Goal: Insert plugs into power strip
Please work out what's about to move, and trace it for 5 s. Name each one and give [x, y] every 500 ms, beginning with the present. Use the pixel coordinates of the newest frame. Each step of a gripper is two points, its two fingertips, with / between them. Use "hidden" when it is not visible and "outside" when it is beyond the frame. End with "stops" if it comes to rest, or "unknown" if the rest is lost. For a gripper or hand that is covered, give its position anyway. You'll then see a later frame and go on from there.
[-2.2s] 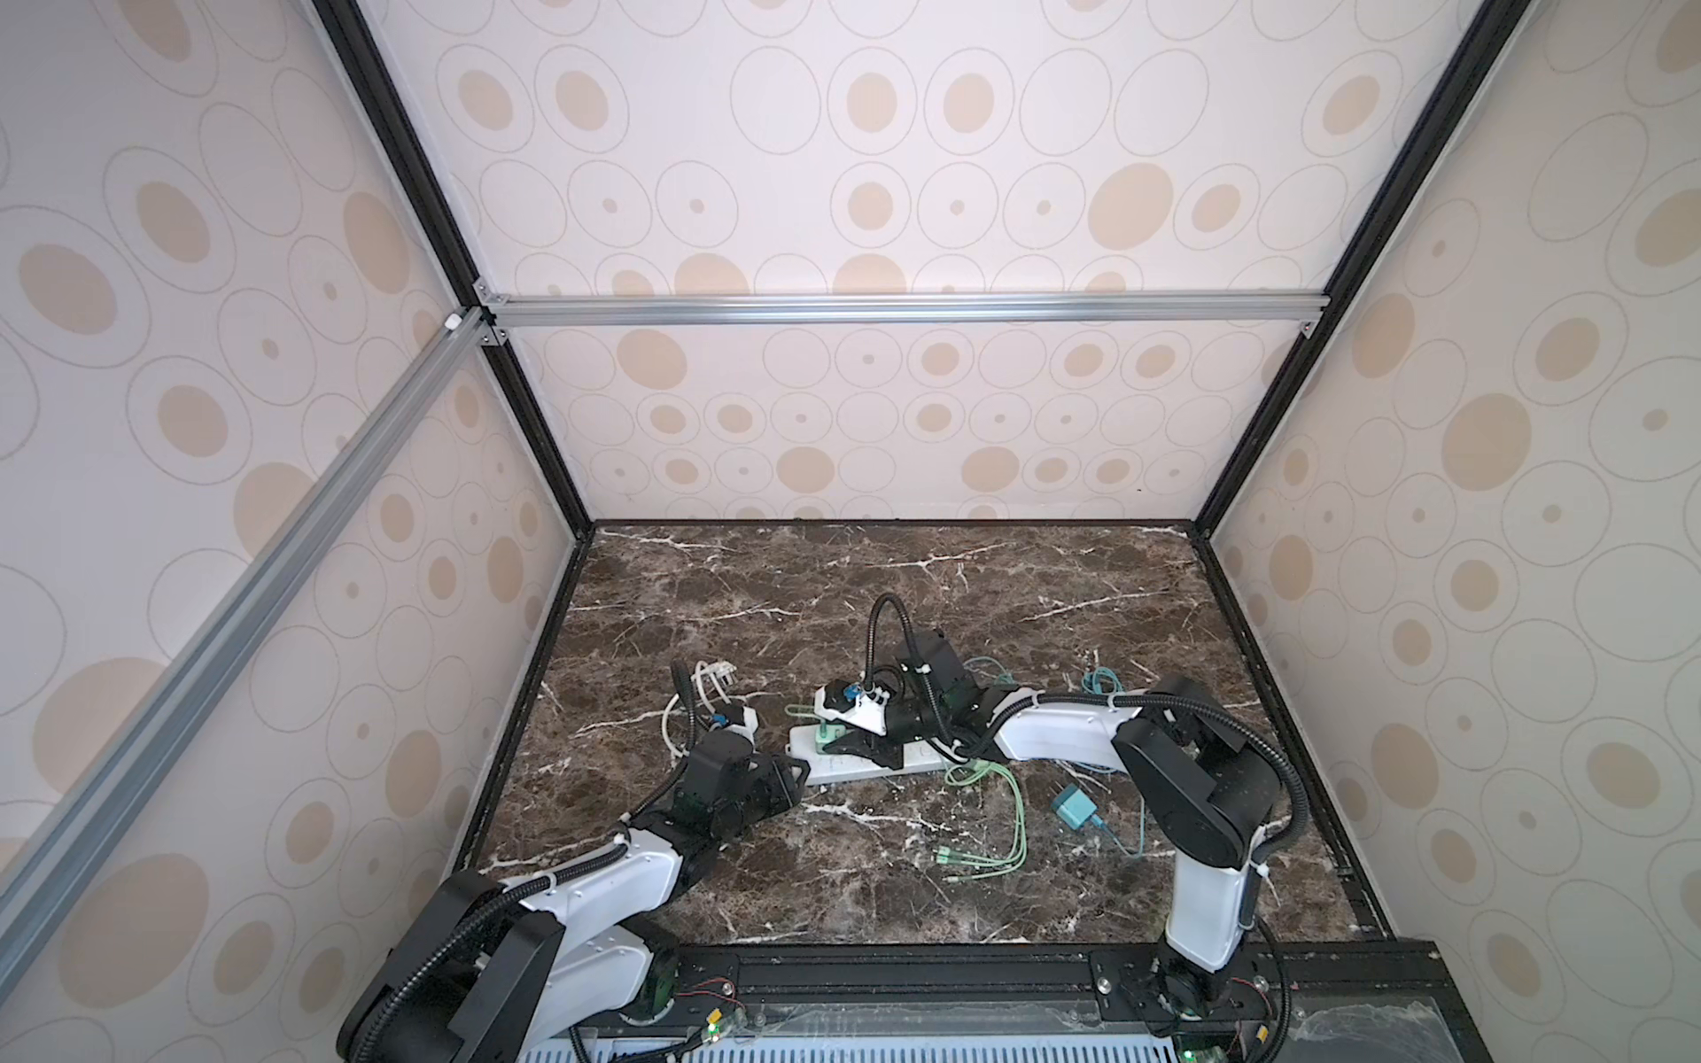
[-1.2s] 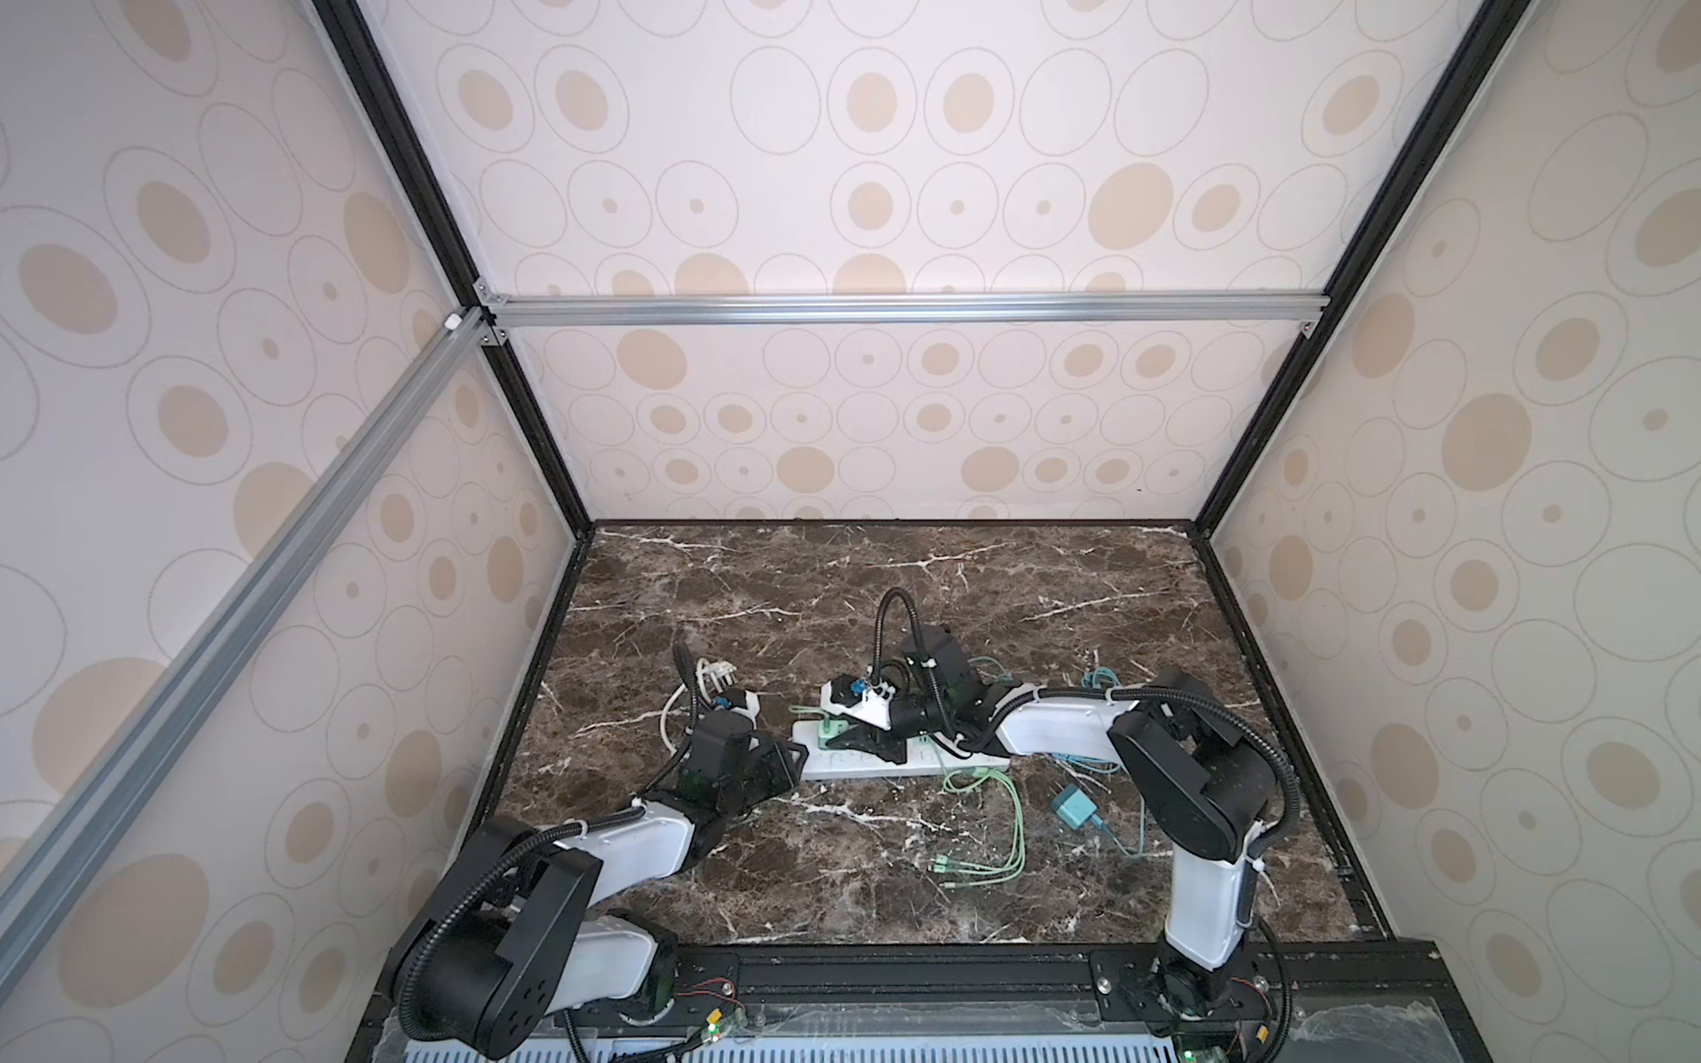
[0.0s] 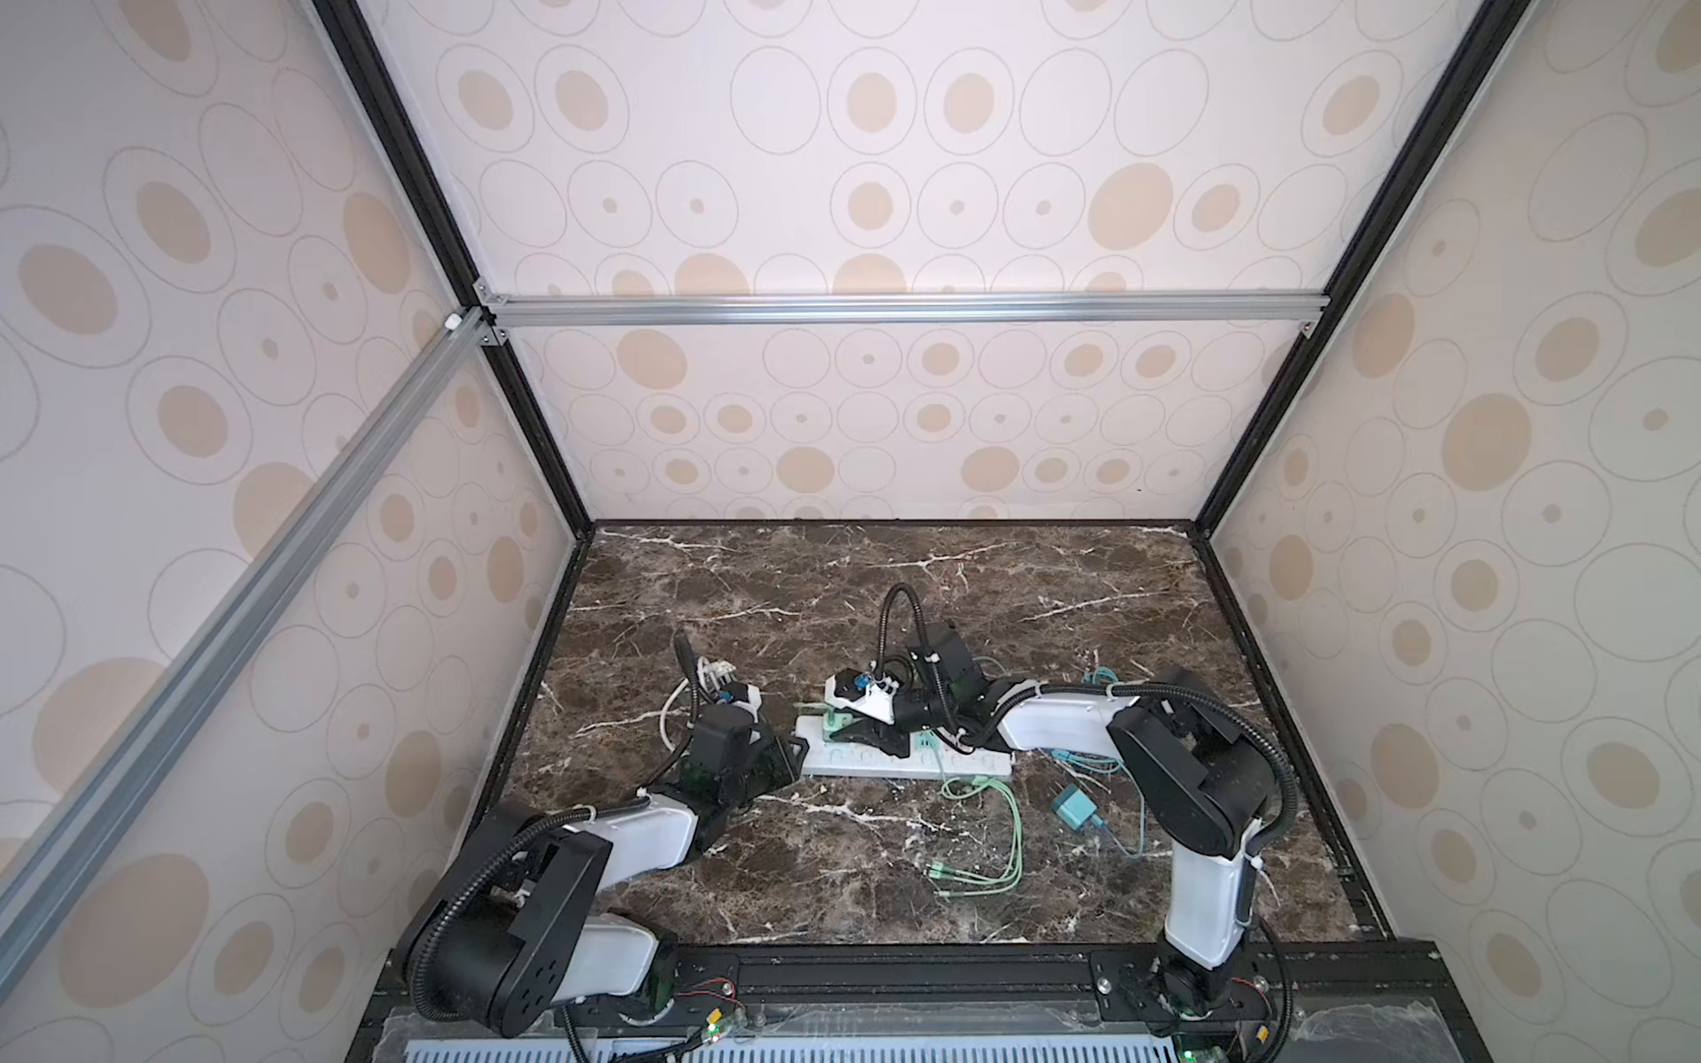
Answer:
right gripper: [827, 736]/[840, 710] [825, 738]/[838, 711] [825, 739]/[837, 712] [827, 739]/[838, 712] [827, 739]/[840, 712] [835, 735]/[849, 712] [846, 730]/[859, 712] [913, 727]/[929, 715] [974, 775]/[990, 762] [974, 802]/[990, 788] [962, 809]/[978, 796]

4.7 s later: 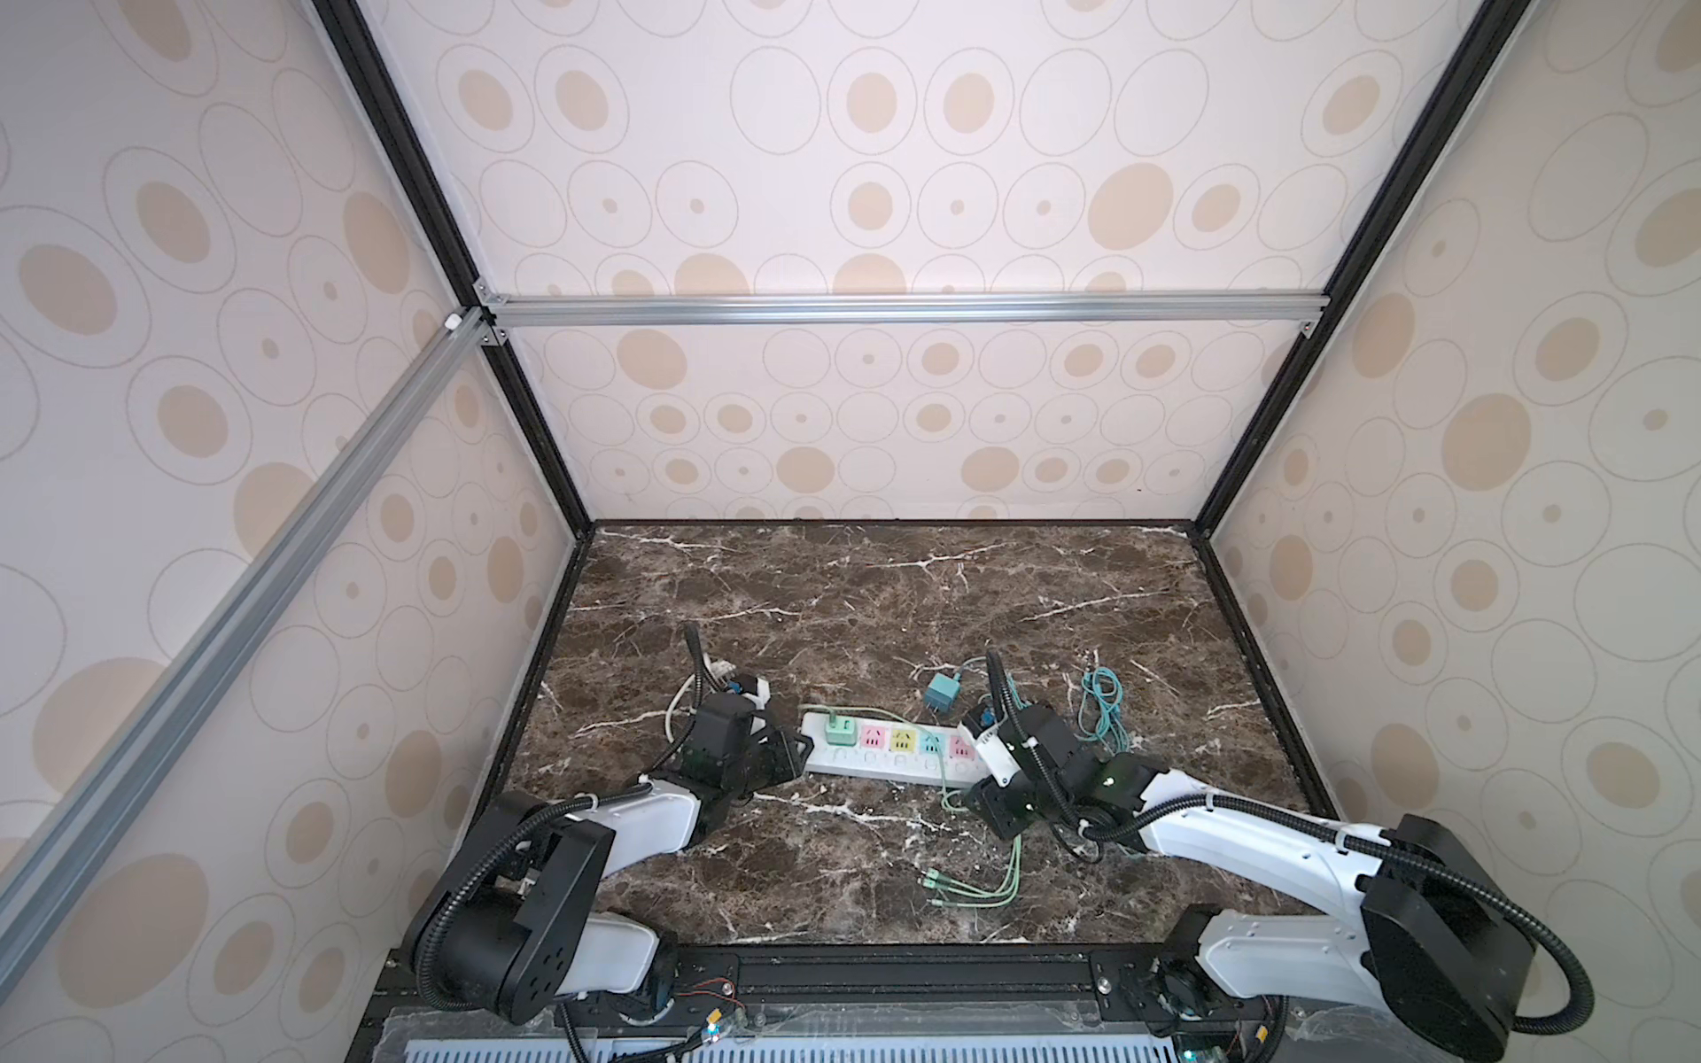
green cable: [975, 837] [973, 842] [971, 842] [969, 842] [961, 834] [928, 793] [894, 753] [872, 729] [867, 730] [862, 731] [848, 671]
left gripper: [811, 752]/[803, 731] [811, 752]/[803, 731] [810, 753]/[802, 732] [809, 754]/[801, 733] [807, 755]/[800, 734] [805, 758]/[798, 738] [802, 761]/[796, 742] [797, 763]/[791, 743] [791, 765]/[783, 739] [781, 759]/[775, 732] [777, 757]/[771, 731]
right gripper: [967, 803]/[983, 789] [959, 814]/[975, 800] [952, 814]/[968, 803] [946, 812]/[962, 803] [939, 801]/[953, 793] [929, 755]/[935, 744] [920, 708]/[917, 696] [912, 694]/[903, 679] [905, 727]/[895, 709] [902, 721]/[893, 704] [878, 660]/[867, 644]

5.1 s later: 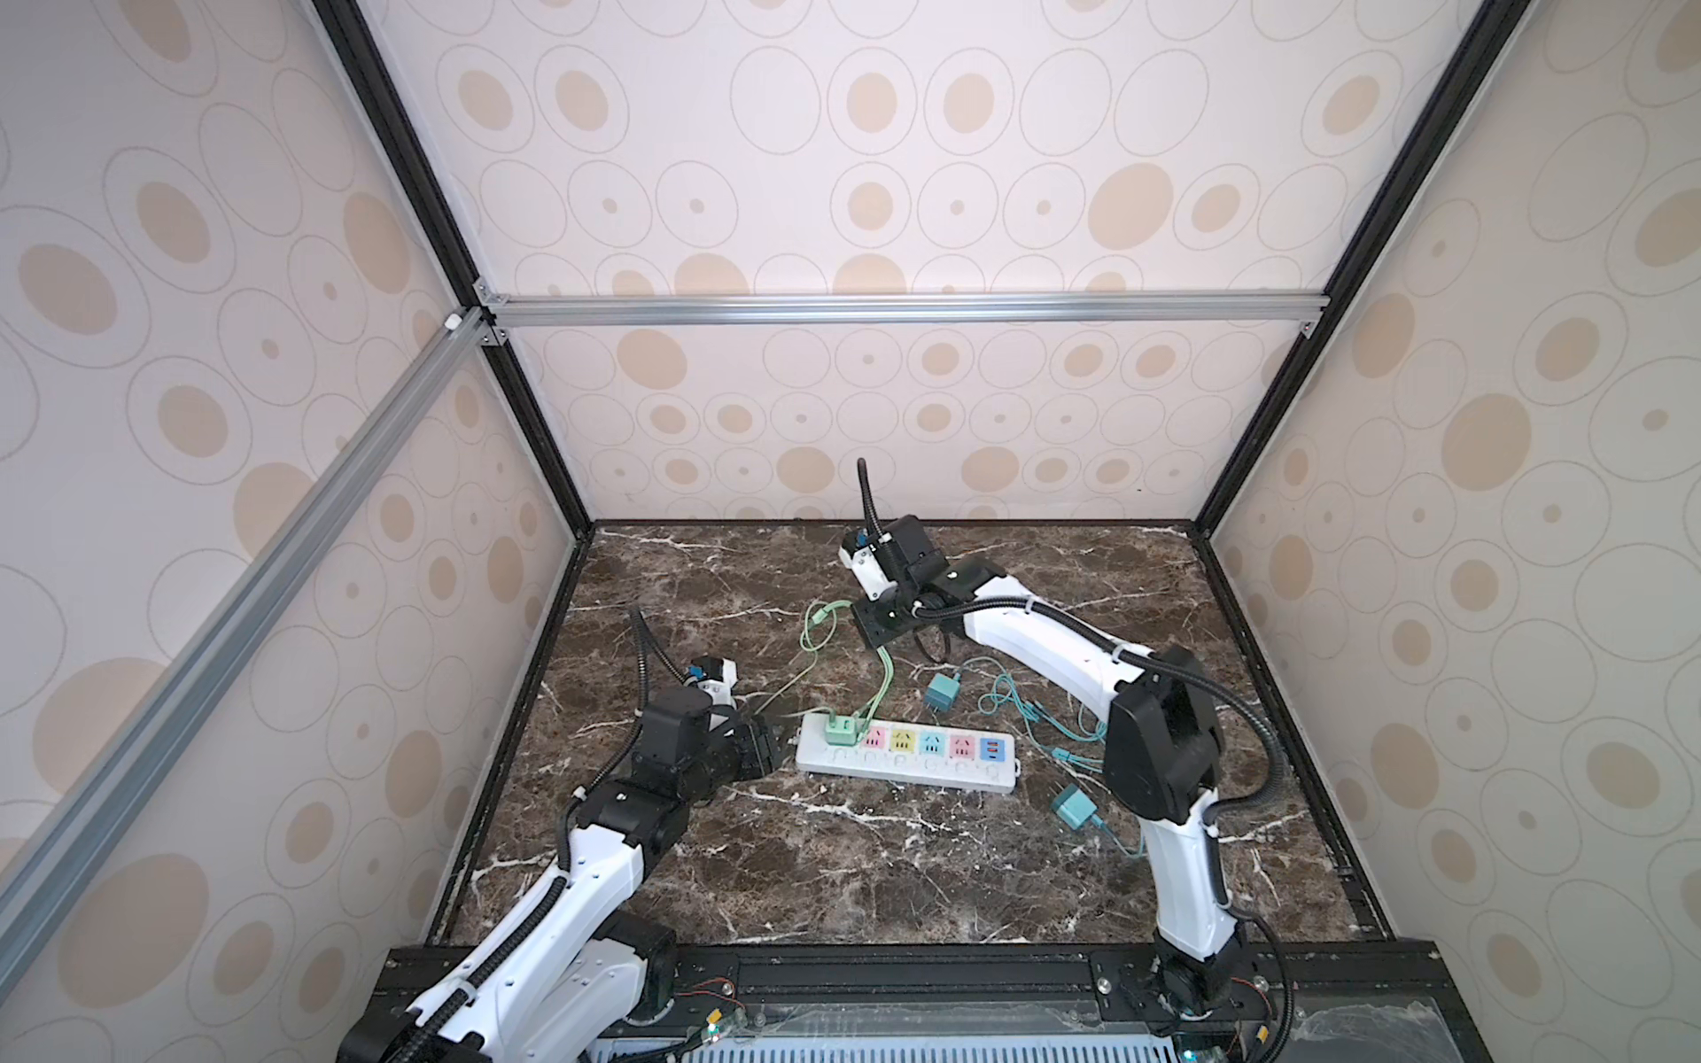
green cable: [845, 656] [875, 674] stops
teal plug: [941, 691] [941, 691] [941, 691] [941, 691] [943, 688] [939, 681] [936, 675] [949, 701] [961, 717] stops
left gripper: [776, 757]/[771, 731] [779, 757]/[773, 731] [791, 755]/[783, 728] [797, 752]/[797, 726] [802, 747]/[802, 721] [805, 747]/[805, 720] [805, 747]/[805, 720] [809, 750]/[816, 726] stops
right gripper: [872, 646]/[861, 630] [889, 653]/[874, 635] [995, 691]/[984, 670] [960, 691]/[949, 670] [944, 696]/[936, 675] [936, 684]/[926, 665] [933, 678]/[922, 659] [948, 706]/[935, 689] [961, 719]/[946, 706] stops

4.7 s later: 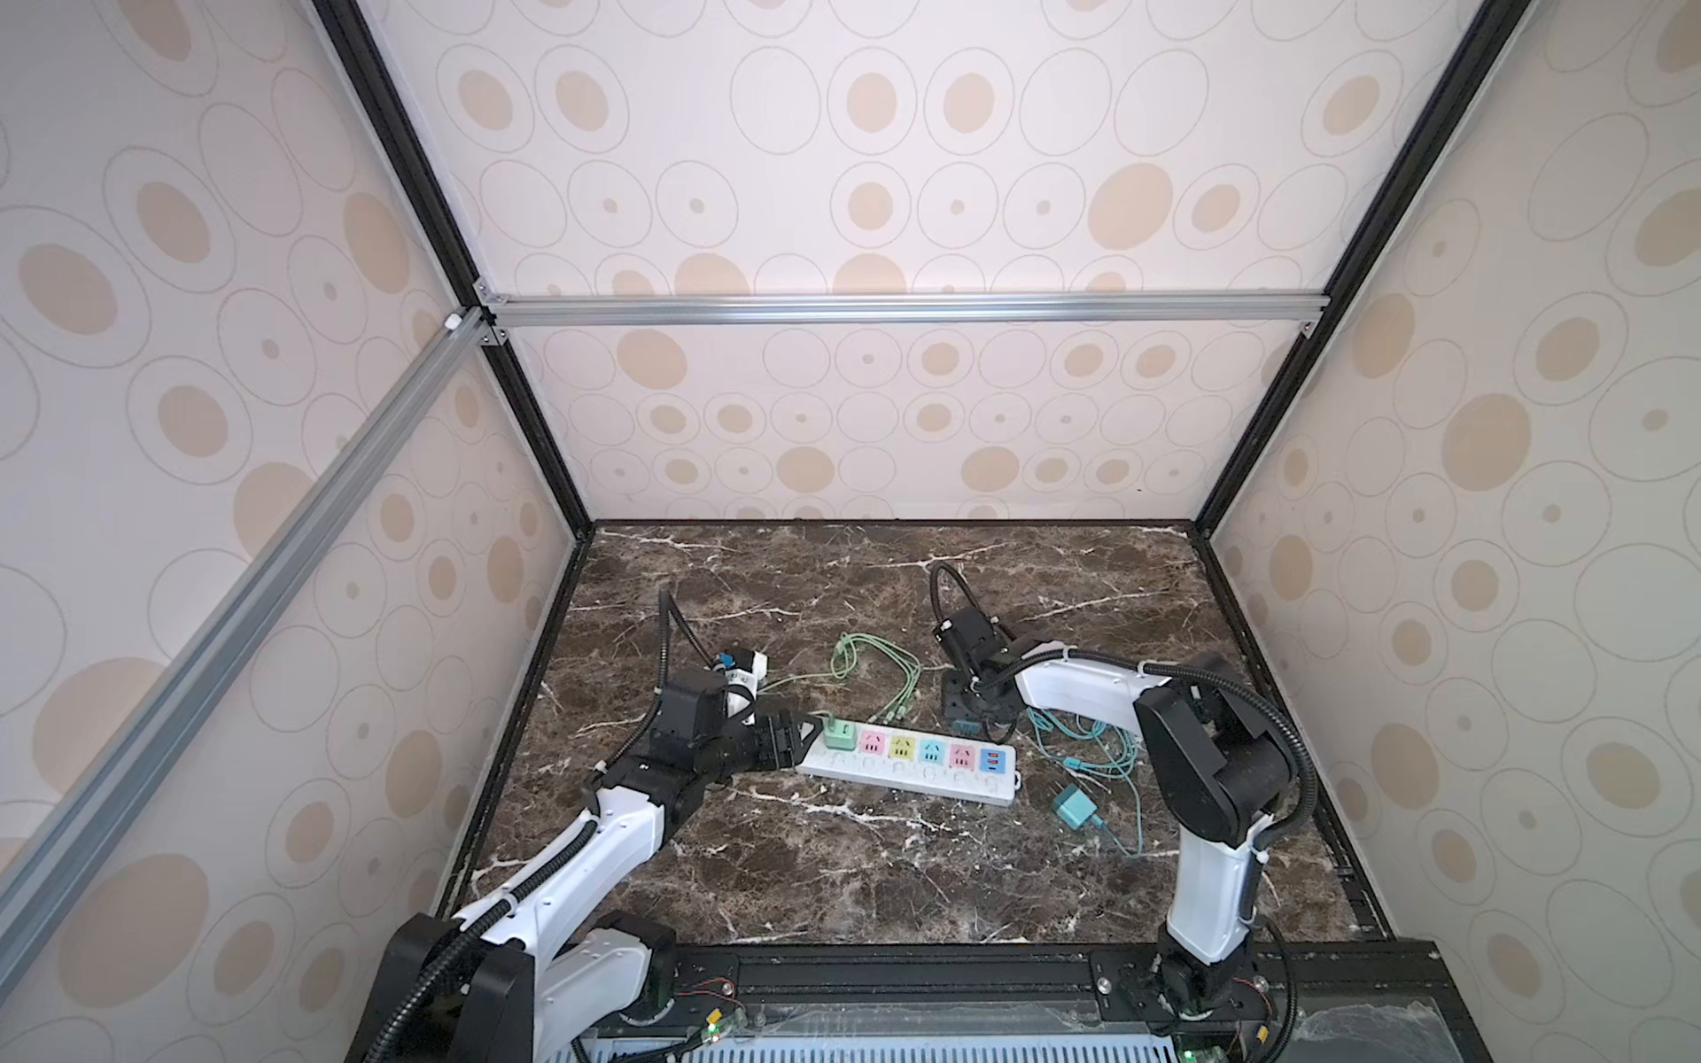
white power strip: [909, 760] [909, 760] [909, 760] [907, 755] [898, 732] [888, 718] stops
teal plug: [965, 720] [961, 720] [957, 720] [957, 713] [955, 684] [944, 674] [936, 670] stops
left gripper: [808, 749]/[821, 720] [809, 747]/[823, 720] [813, 745]/[826, 721] [850, 753]/[860, 730] [903, 755]/[911, 734] [913, 743]/[921, 722] [920, 725]/[928, 702] [935, 707]/[923, 684] [934, 696]/[915, 678] stops
right gripper: [970, 725]/[949, 715] [970, 727]/[946, 715] [970, 728]/[944, 715] [968, 720]/[944, 706] [958, 684]/[942, 670] [951, 674]/[935, 657] [946, 670]/[933, 648] [946, 673]/[931, 652] [945, 676]/[932, 651] [944, 672]/[932, 646] [962, 676]/[950, 651]

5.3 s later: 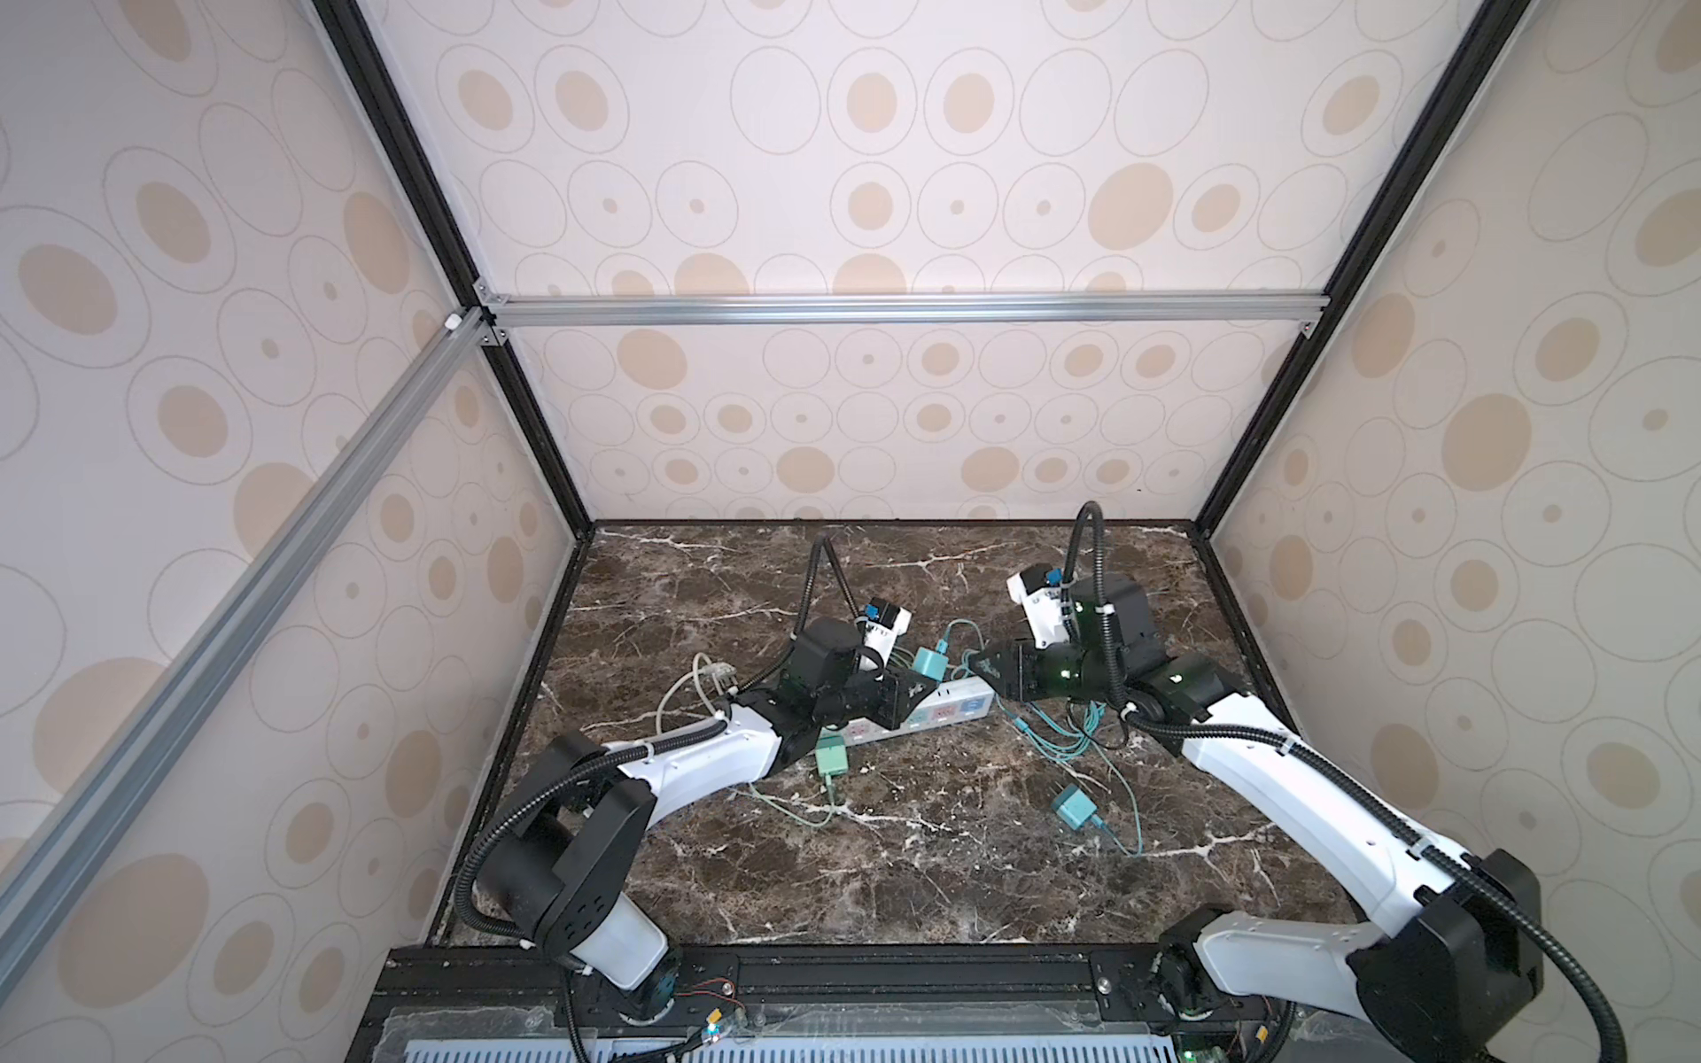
white power strip: [888, 718] [885, 715] [880, 710] [882, 712] [882, 712] [883, 713] [885, 715] [885, 783] [877, 795] [880, 779] [880, 779]
green plug: [832, 760] [832, 760] [832, 752] [835, 755] [835, 755] [833, 754] [827, 752] [815, 812] [803, 811] [808, 768] [808, 768]
teal plug: [930, 664] [898, 593] [901, 595] [894, 595] [883, 594] [866, 587] [861, 585] [855, 581] [853, 582] [850, 577] [862, 604]
teal cable: [1055, 718] [1018, 667] [1018, 667] [1018, 667] [1016, 667] [1009, 664] [1005, 662] [993, 658] stops
left gripper: [936, 683]/[917, 664] [906, 614]/[888, 598] [909, 617]/[890, 601] [902, 617]/[883, 601] [891, 615]/[873, 599] [874, 608]/[855, 592] [869, 606]/[850, 590] [863, 602]/[844, 588] [861, 603]/[843, 590] [858, 598]/[840, 585] [869, 627]/[851, 613]
right gripper: [981, 680]/[967, 656] [960, 718]/[949, 699] [946, 694]/[933, 678] [941, 684]/[928, 666] [932, 699]/[915, 685] [928, 703]/[909, 697] [930, 712]/[912, 715] [922, 782]/[922, 763] [909, 792]/[914, 765] [912, 757]/[922, 739] [927, 686]/[920, 667]

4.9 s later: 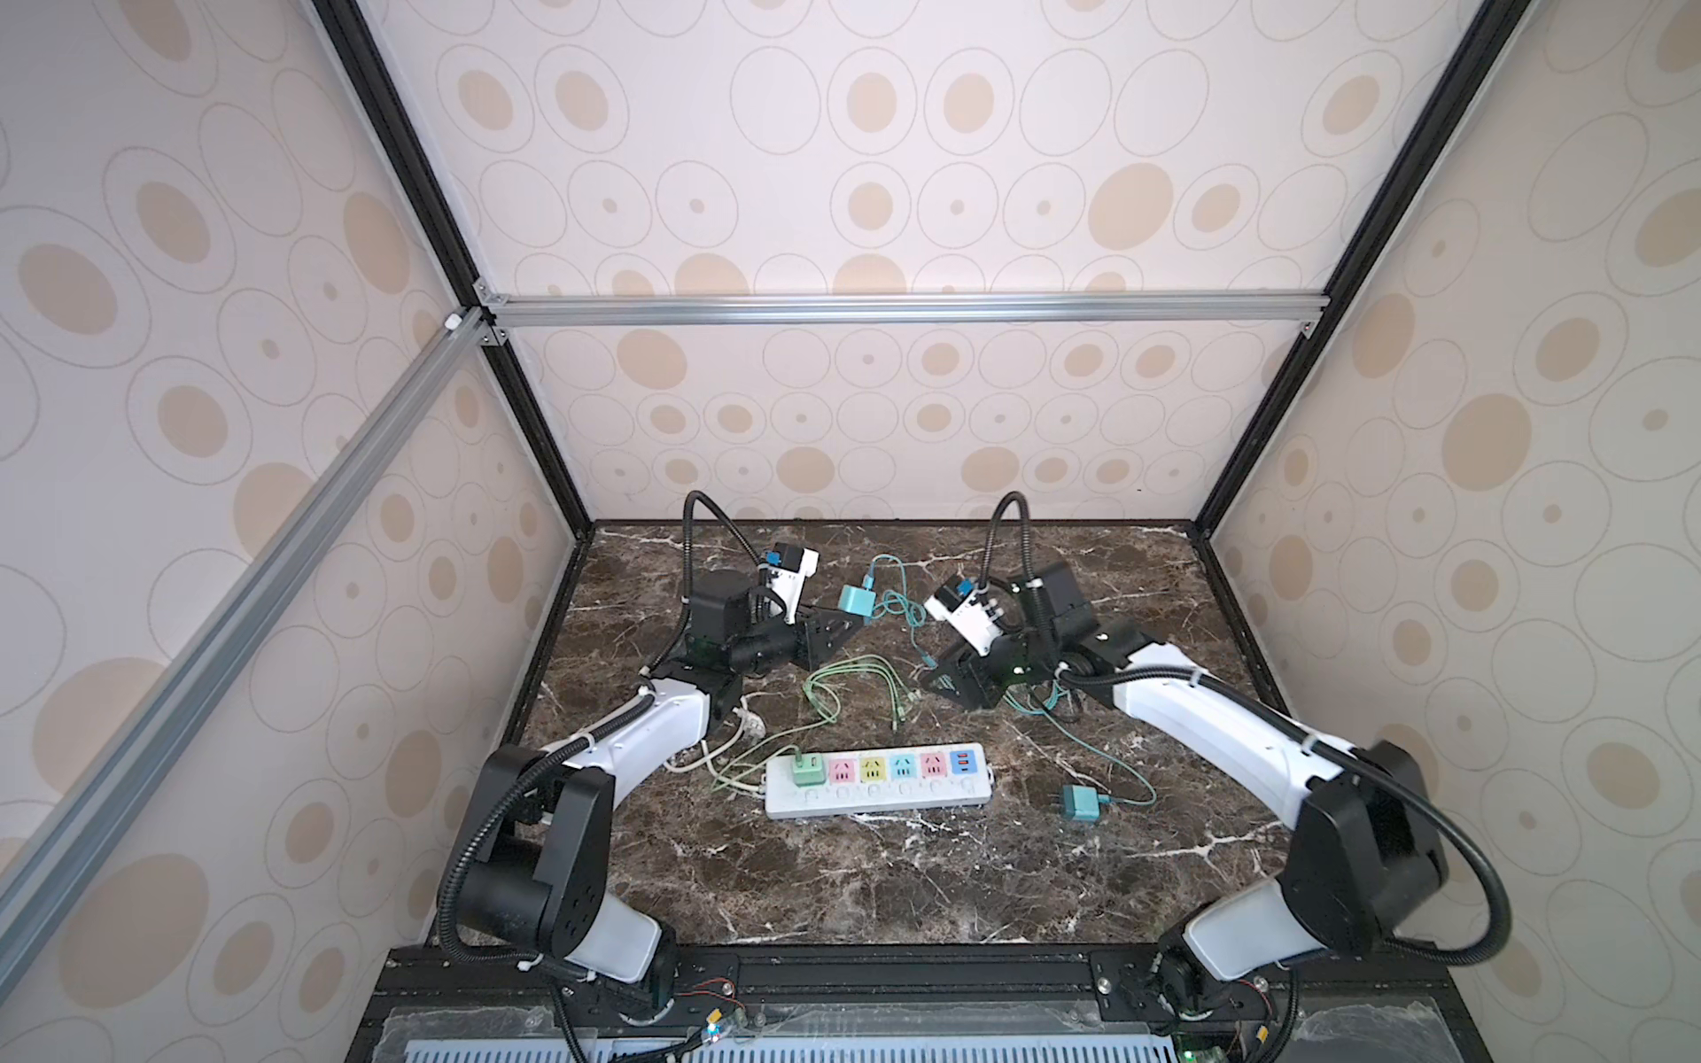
teal plug: [856, 601] [885, 619] [899, 636] [904, 641] [907, 642] [912, 625] [919, 601] [901, 681] [876, 711] [861, 729] [861, 744]
teal cable: [989, 664] [994, 683] [994, 692] [994, 694] [995, 693] [998, 685] [1006, 676] [1009, 689] [1005, 691] [1008, 694] [1023, 694]
left gripper: [864, 622]/[845, 609] [888, 646]/[874, 630] [899, 660]/[886, 644] [902, 664]/[889, 647] [898, 667]/[886, 648] [864, 676]/[856, 655] [808, 723]/[798, 701] [788, 766]/[780, 743] [780, 772]/[772, 750] stops
right gripper: [930, 694]/[922, 678] [914, 654]/[909, 625] [910, 649]/[904, 629] [909, 651]/[904, 633] [910, 652]/[904, 634] [914, 634]/[906, 618] [919, 613]/[911, 600] [901, 692]/[893, 679] [877, 722]/[869, 708] [864, 743]/[856, 729] [864, 760]/[856, 744]

